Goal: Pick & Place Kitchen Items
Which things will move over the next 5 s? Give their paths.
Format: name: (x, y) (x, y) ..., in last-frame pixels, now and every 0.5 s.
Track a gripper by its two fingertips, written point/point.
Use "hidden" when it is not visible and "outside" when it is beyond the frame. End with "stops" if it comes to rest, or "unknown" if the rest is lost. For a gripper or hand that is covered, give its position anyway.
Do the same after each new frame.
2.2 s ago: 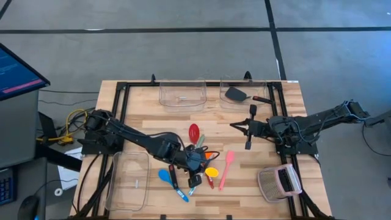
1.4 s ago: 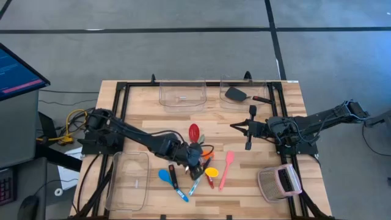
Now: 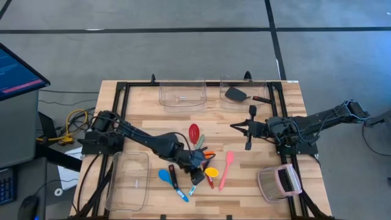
robot's left gripper: (200, 173)/(202, 176) (197, 172)/(199, 175) (198, 170)/(199, 173) (198, 169)/(200, 172) (199, 167)/(201, 170) (199, 168)/(201, 171) (194, 173)/(196, 176) (203, 182)/(203, 183) (207, 181)/(207, 181) (209, 184)/(209, 184) (205, 178)/(205, 178)
robot's right gripper: (230, 125)/(230, 125) (230, 125)/(230, 125) (230, 125)/(230, 125) (230, 125)/(230, 125) (230, 125)/(230, 125) (225, 149)/(225, 149) (221, 168)/(221, 168) (219, 169)/(219, 169) (229, 170)/(229, 170) (237, 166)/(237, 166) (237, 161)/(237, 161)

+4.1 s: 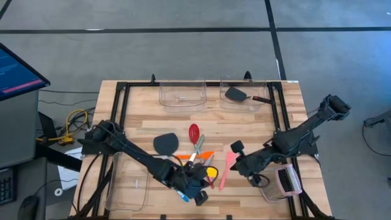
knife with blue patterned handle: (201, 175) (201, 175) (201, 175) (201, 175) (201, 175) (201, 175) (201, 175) (201, 175) (201, 176) (200, 170) (197, 153)
robot's left gripper: (209, 183)/(209, 183) (207, 182)/(207, 182) (202, 179)/(202, 179) (199, 178)/(201, 182) (197, 172)/(202, 177) (200, 173)/(204, 179) (201, 174)/(205, 179) (202, 175)/(205, 178) (202, 178)/(202, 179) (207, 170)/(207, 170) (203, 157)/(203, 157)
robot's right gripper: (231, 169)/(231, 169) (237, 165)/(237, 165) (237, 161)/(237, 161) stops

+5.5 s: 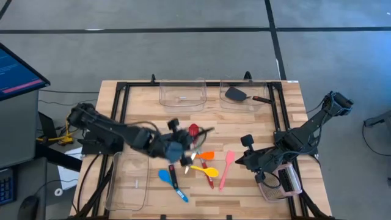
knife with blue patterned handle: (193, 137) (186, 100) (182, 86) (181, 84) (182, 87) (183, 93) (184, 97) stops
robot's left gripper: (196, 135)/(197, 135) (191, 98)/(191, 98) (185, 84)/(185, 85) (181, 83)/(181, 83) (184, 90)/(184, 90) (185, 93)/(185, 93) (184, 92)/(186, 94) (190, 84)/(190, 84) (193, 98)/(193, 98) (191, 130)/(191, 130) (193, 136)/(193, 136)
robot's right gripper: (235, 162)/(235, 162) (236, 161)/(236, 161) (235, 161)/(235, 161) (235, 162)/(235, 162) (234, 161)/(234, 161) (231, 154)/(231, 154) (232, 156)/(232, 156) (233, 158)/(233, 158) (234, 161)/(234, 161) (233, 162)/(233, 162) (237, 168)/(237, 168)

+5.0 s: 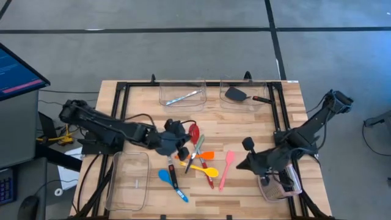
robot's left gripper: (193, 136)/(193, 136) (190, 138)/(190, 138) (188, 146)/(188, 146) (197, 146)/(197, 146) (198, 144)/(198, 144) (195, 141)/(198, 143) (190, 140)/(196, 145) (192, 144)/(197, 148) (192, 145)/(197, 149) (193, 146)/(198, 150) (193, 149)/(197, 153)
robot's right gripper: (237, 168)/(237, 168) (238, 168)/(238, 168) (251, 152)/(251, 152) (259, 131)/(259, 131) stops

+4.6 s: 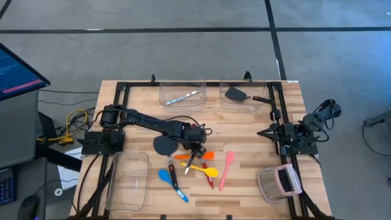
knife with green handle: (195, 154) (194, 155) (194, 154) (194, 151) (196, 140) (191, 125) (185, 103) (180, 83) (183, 90) (183, 97) (184, 100)
robot's left gripper: (193, 147)/(198, 150) (193, 149)/(198, 153) (195, 150)/(198, 152) (197, 150)/(197, 150) (200, 138)/(200, 138) (195, 121)/(195, 122) (189, 97)/(189, 97) (181, 79)/(181, 79) (184, 88)/(185, 88) (184, 95)/(185, 95) (183, 92)/(186, 94)

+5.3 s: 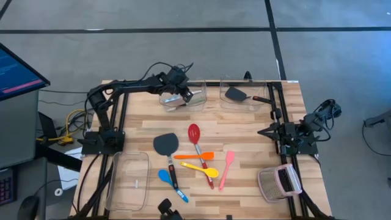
robot's left gripper: (188, 88)/(190, 90) (189, 91)/(189, 91) (177, 130)/(177, 130) (178, 155)/(178, 155) (178, 153)/(178, 153) (177, 156)/(177, 156) (177, 156)/(177, 156) (179, 145)/(179, 145) (170, 133)/(170, 133) (165, 138)/(165, 138) (165, 139)/(165, 139)
robot's right gripper: (258, 132)/(258, 132) (258, 132)/(258, 132) (259, 131)/(259, 131) (259, 131)/(259, 131) (258, 131)/(258, 131) (258, 123)/(258, 123) (258, 123)/(258, 123) (258, 122)/(258, 122) (249, 127)/(249, 127) (230, 135)/(230, 135) (207, 147)/(207, 147)

